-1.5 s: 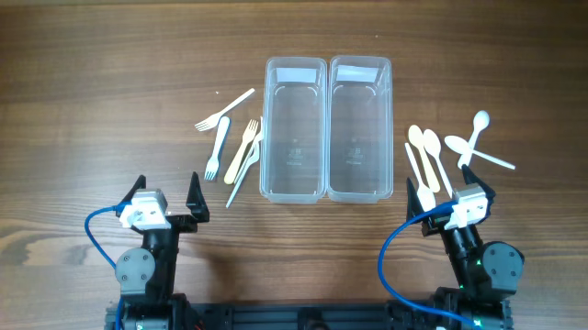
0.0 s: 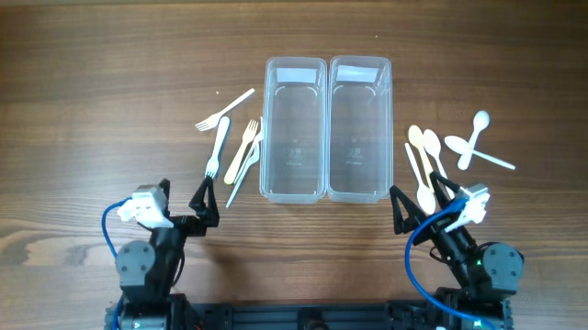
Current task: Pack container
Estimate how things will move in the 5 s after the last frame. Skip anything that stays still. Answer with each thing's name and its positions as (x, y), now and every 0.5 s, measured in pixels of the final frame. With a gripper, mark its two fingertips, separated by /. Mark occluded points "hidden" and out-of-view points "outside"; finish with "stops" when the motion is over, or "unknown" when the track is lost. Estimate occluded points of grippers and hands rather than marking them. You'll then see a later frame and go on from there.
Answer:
white plastic spoon: (438, 161) (438, 161) (438, 161) (438, 161) (438, 161) (438, 162) (438, 162) (437, 163) (428, 148) (397, 118) (354, 148)
robot's left gripper: (169, 181)/(208, 178) (138, 151)/(188, 143) (144, 149)/(192, 137) (138, 151)/(187, 139) stops
robot's right gripper: (394, 189)/(429, 174) (415, 135)/(455, 128) (423, 104)/(467, 106) (422, 143)/(455, 148) (431, 151)/(452, 155) (433, 156)/(452, 158) (434, 160)/(447, 161) (435, 161)/(440, 162) (444, 135)/(445, 135) (382, 115)/(382, 116) (342, 131)/(362, 133)

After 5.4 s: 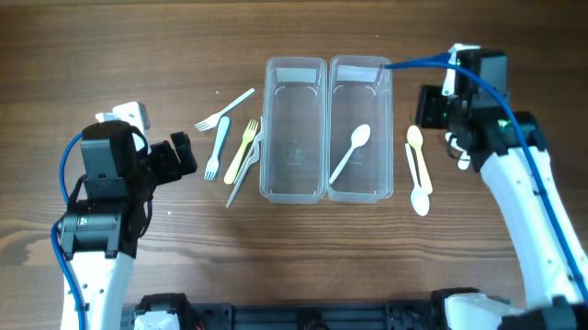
white plastic spoon: (352, 151) (352, 151) (352, 151) (352, 151) (352, 151) (362, 156) (368, 159) stops
yellow plastic spoon: (419, 158) (420, 158) (422, 159) (425, 162) (398, 129) (358, 115) (344, 120) stops
white plastic spoon: (417, 182) (417, 182) (417, 182) (392, 197) (376, 206) stops
robot's right gripper: (422, 98)/(452, 99) (412, 139)/(433, 140) (415, 148)/(428, 149) (422, 153)/(424, 154) (420, 94)/(423, 95) (339, 112)/(354, 114) (471, 99)/(493, 113) (490, 136)/(498, 155) (494, 122)/(523, 128) (475, 132)/(518, 136) (477, 136)/(515, 125)

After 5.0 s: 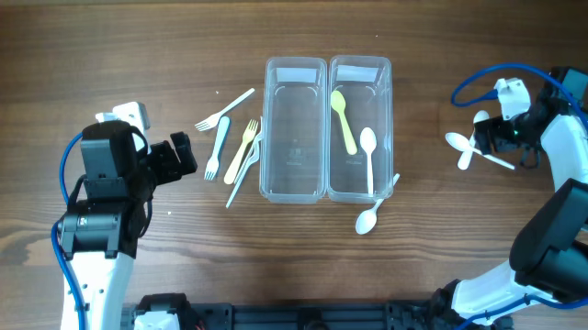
white plastic spoon: (477, 150) (477, 150) (477, 149) (472, 147) (486, 114) (404, 114) (351, 142) (356, 147) stops
robot's right gripper: (477, 136)/(515, 125) (472, 148)/(485, 142) (471, 151)/(482, 145) (472, 151)/(475, 150) (485, 120)/(486, 119) (391, 114)/(391, 114) (351, 120)/(378, 115) (388, 89)/(419, 95) (470, 116)/(494, 141) (482, 130)/(502, 152) (464, 140)/(478, 156)

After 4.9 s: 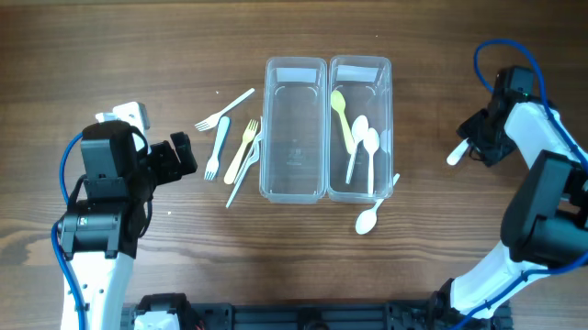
thick-handled white spoon: (469, 138) (471, 145) (465, 138) (421, 116) (356, 123) (349, 136) (348, 141) stops
robot's left gripper: (137, 152)/(186, 139) (137, 152)/(186, 139) (137, 152)/(186, 139) (137, 152)/(186, 139) (137, 152)/(186, 139) (151, 156)/(198, 145) (151, 156)/(198, 145) (151, 156)/(198, 145) (152, 159)/(199, 148) stops
robot's right gripper: (467, 138)/(482, 155) (461, 147)/(470, 156) (455, 158)/(459, 162) (413, 113)/(419, 115) (348, 127)/(371, 130) (441, 130)/(469, 151) (411, 189)/(430, 204) (403, 190)/(417, 201) (402, 189)/(411, 200) (392, 192)/(396, 198) (384, 187)/(386, 190)

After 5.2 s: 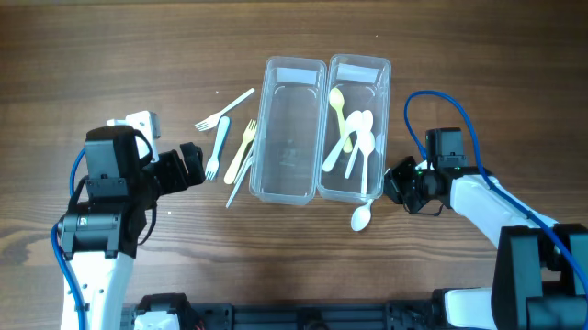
white plastic spoon: (369, 203) (367, 201) (366, 199) (366, 199) (366, 199) (366, 199) (368, 200) (374, 215) stops
robot's right gripper: (381, 185)/(382, 187) (381, 179)/(381, 179) (386, 168)/(386, 169) (381, 178)/(381, 178) (383, 178)/(383, 178) (378, 174)/(379, 174) (381, 176)/(381, 176) (412, 178)/(413, 178) (420, 181)/(429, 187) (403, 193)/(416, 196) (362, 223)/(378, 219)

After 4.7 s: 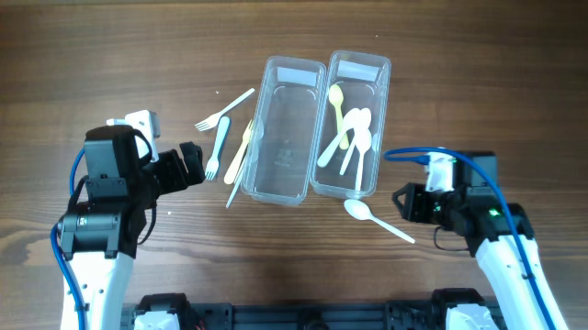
white plastic spoon: (376, 219) (376, 219) (376, 219) (376, 219) (376, 219) (376, 219) (376, 219) (380, 219) (390, 211) (389, 166) (361, 143)
robot's right gripper: (395, 197)/(407, 199) (365, 224)/(382, 220) (367, 214)/(385, 217) (387, 228)/(396, 236) (372, 226)/(379, 237) (374, 229)/(380, 245) (383, 220)/(386, 236) (382, 228)/(383, 232) (404, 211)/(404, 212) (403, 129)/(404, 130) (358, 131)/(367, 132)

